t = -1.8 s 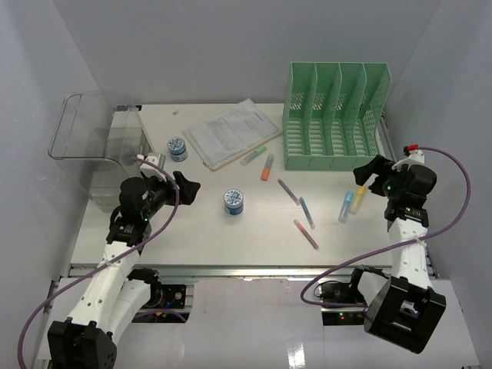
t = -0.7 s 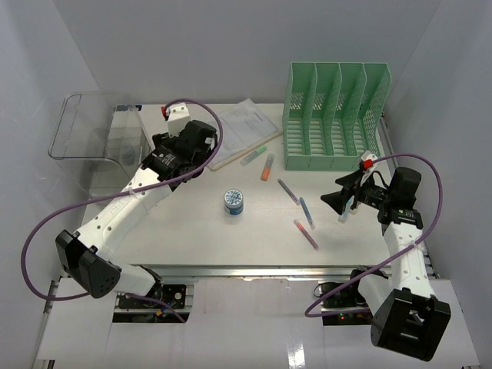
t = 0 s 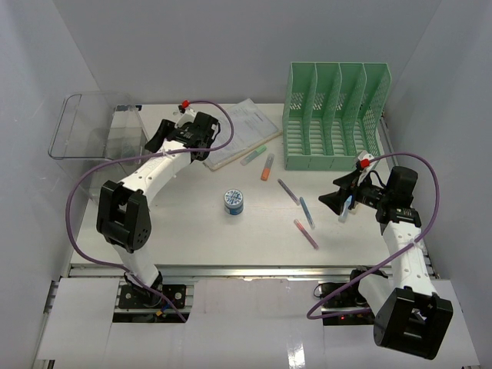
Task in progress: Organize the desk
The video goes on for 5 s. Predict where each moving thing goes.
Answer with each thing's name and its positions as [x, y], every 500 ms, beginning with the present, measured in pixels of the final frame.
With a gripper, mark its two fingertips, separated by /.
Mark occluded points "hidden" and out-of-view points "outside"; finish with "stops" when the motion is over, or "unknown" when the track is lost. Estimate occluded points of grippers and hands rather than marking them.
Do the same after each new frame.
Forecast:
clear plastic organizer box: [103, 148] [103, 148] [103, 148] [103, 148] [102, 148] [111, 148] [121, 147] stops
robot's left gripper: [145, 146]/[159, 150] [142, 147]/[151, 151] [136, 149]/[145, 153] [137, 153]/[144, 156] [138, 154]/[139, 154] [152, 150]/[152, 150] [164, 145]/[165, 145] [173, 134]/[173, 134] [163, 137]/[173, 138] [166, 118]/[186, 114] [172, 143]/[191, 138]
robot's right gripper: [319, 196]/[332, 181] [319, 196]/[333, 181] [319, 196]/[333, 181] [319, 196]/[333, 181] [319, 196]/[333, 181] [307, 202]/[317, 183] [247, 211]/[249, 195] [206, 179]/[208, 175] [187, 173]/[190, 172] [172, 158]/[177, 158] [166, 164]/[171, 165]

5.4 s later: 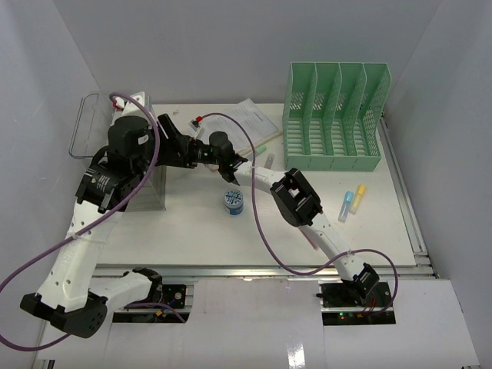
clear plastic organizer box: [121, 147] [120, 147] [119, 148] [119, 147] [121, 145] [123, 143] [125, 142] [130, 143] [126, 151] [114, 171] [108, 177]
robot's left gripper: [168, 144]/[187, 139] [165, 147]/[183, 141] [167, 153]/[185, 148] [167, 158]/[185, 153] [164, 168]/[181, 161] [155, 169]/[174, 159] [161, 158]/[180, 149] [172, 149]/[172, 149] [164, 149]/[164, 149] [148, 156]/[148, 156] [149, 173]/[149, 173]
robot's right gripper: [162, 162]/[168, 163] [157, 146]/[164, 147] [154, 151]/[158, 152] [155, 152]/[156, 152] [166, 137]/[166, 137] [172, 126]/[172, 126] [173, 124]/[173, 125] [172, 125]/[179, 126] [213, 138]/[223, 129] [238, 210]/[244, 190] [232, 213]/[241, 192]

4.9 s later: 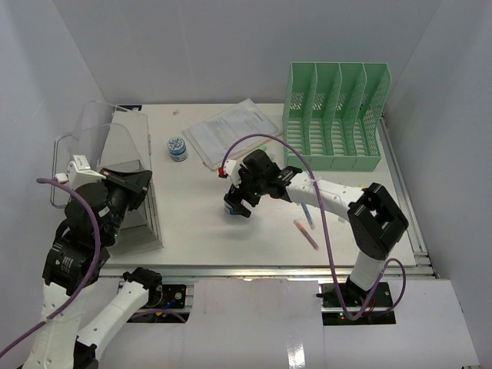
blue patterned jar: [234, 202] [234, 202] [223, 199] [190, 186] [149, 171] [129, 168] hidden hidden hidden hidden hidden
robot's right gripper: [233, 213]/[242, 192] [227, 216]/[235, 195] [224, 213]/[228, 197] [177, 187]/[178, 171] [145, 174]/[149, 164] [122, 179]/[130, 162] [143, 173]/[151, 154] [168, 154]/[183, 139] [175, 161]/[191, 148] [170, 152]/[187, 140] [172, 152]/[185, 143]

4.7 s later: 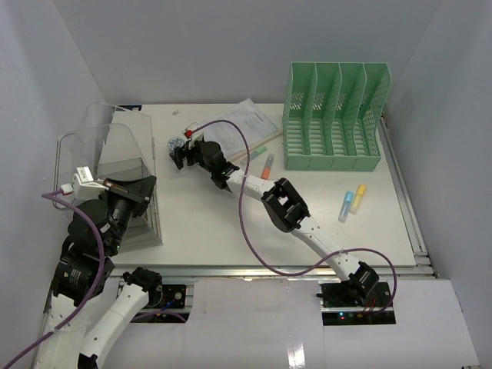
blue patterned jar: [178, 149] [177, 150] [179, 153] [188, 169] [189, 169] [189, 170] [170, 162] [148, 161] [135, 166] [130, 174] [128, 179]
robot's right gripper: [171, 154]/[186, 142] [173, 152]/[184, 143] [175, 158]/[186, 148] [183, 175]/[195, 160] [179, 173]/[191, 156] [180, 174]/[189, 161] [166, 159]/[167, 143] [136, 182]/[137, 169] [128, 159]/[136, 146] [121, 178]/[134, 160] [149, 172]/[154, 152]

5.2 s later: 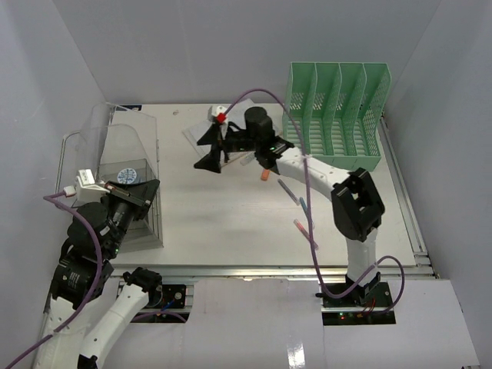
clear plastic organizer box: [111, 178] [111, 177] [111, 177] [111, 177] [112, 176] [112, 176] [112, 176] [112, 171] [112, 162] stops
blue patterned jar: hidden hidden [119, 195] [119, 194] [118, 193] [118, 193] [118, 193] hidden hidden [118, 178] [118, 178]
blue patterned jar: [128, 179] [129, 174] [129, 173] [128, 172] [128, 171] [128, 171] [128, 171] [128, 165] [128, 155] stops
robot's left gripper: [158, 180]/[158, 180] [164, 189]/[169, 182] [171, 226]/[186, 206] [167, 238]/[167, 238] [149, 235]/[152, 230] [131, 222]/[131, 222] [117, 213]/[117, 213] [107, 211]/[108, 209] [107, 192]/[109, 190] [159, 189]/[164, 186] [192, 174]/[208, 169]
robot's right gripper: [193, 167]/[196, 146] [242, 191]/[242, 167] [252, 205]/[252, 180] [260, 212]/[261, 187] [270, 221]/[271, 195] [273, 225]/[274, 199] [277, 228]/[278, 201] [279, 230]/[281, 203] [282, 232]/[283, 205] [283, 239]/[284, 211] [279, 234]/[281, 212]

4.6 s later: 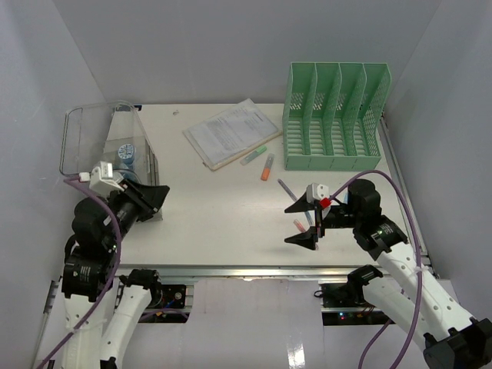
robot's left gripper: [162, 188]/[168, 185] [197, 174]/[214, 170] [172, 173]/[185, 178] [153, 173]/[162, 177] [152, 172]/[159, 175] [149, 174]/[150, 174] [155, 172]/[156, 173] [179, 150]/[179, 150] [199, 157]/[222, 158] [249, 156]/[268, 161] [248, 147]/[262, 153]
robot's right gripper: [283, 239]/[284, 211] [279, 234]/[281, 212] [279, 232]/[282, 211] [282, 231]/[286, 209] [285, 230]/[288, 208] [286, 229]/[290, 208] [287, 229]/[290, 207] [285, 226]/[290, 207] [288, 211]/[302, 198] [292, 219]/[299, 198] [300, 216]/[307, 195]

